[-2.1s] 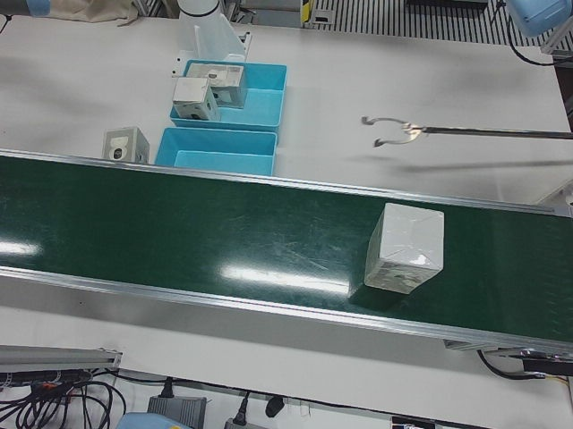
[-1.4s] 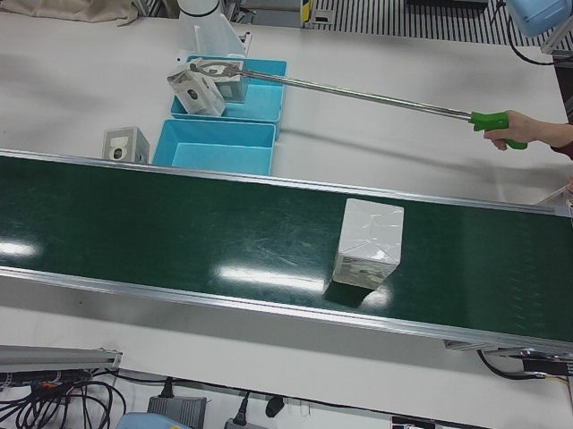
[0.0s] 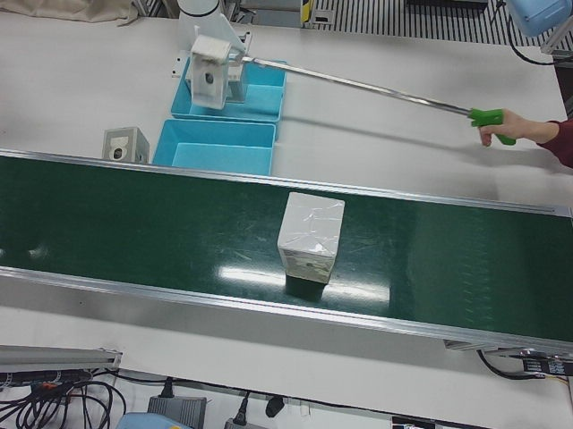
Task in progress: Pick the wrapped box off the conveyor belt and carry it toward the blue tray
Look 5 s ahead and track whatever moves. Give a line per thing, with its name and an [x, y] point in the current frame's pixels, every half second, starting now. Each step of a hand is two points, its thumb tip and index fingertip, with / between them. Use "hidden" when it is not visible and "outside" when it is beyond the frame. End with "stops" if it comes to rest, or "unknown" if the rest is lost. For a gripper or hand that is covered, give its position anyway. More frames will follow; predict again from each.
large wrapped white box: [311, 238] [283, 235] [257, 232] [237, 229] [217, 227] [199, 225] [180, 223] [157, 220] [135, 217] [115, 214] [95, 212]
small white printed box: [209, 73] [399, 144] [550, 201] stops
metal reacher with green handle: [363, 88] [466, 117] [546, 140] [538, 141] [533, 142] stops

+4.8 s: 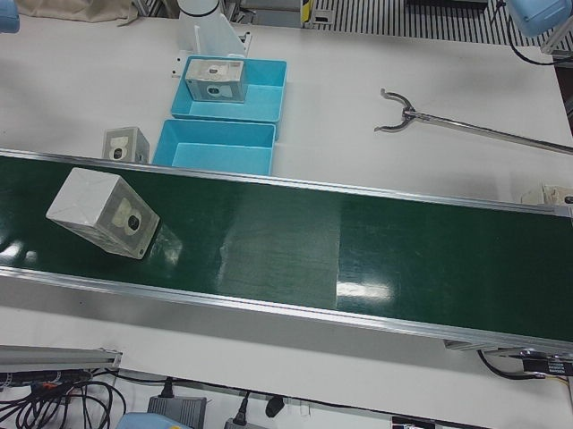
large wrapped white box: [103, 213] [83, 210] [64, 208] [51, 207] [31, 204] [12, 202] [3, 188] [11, 159] [18, 129] [90, 86] [147, 71]
large wrapped white box: hidden hidden hidden hidden hidden hidden hidden hidden [571, 272] [568, 266] [555, 261]
white five-fingered robot hand: outside outside outside outside outside outside outside outside [7, 92]/[4, 155] [74, 41]/[79, 106] [133, 19]/[142, 73]

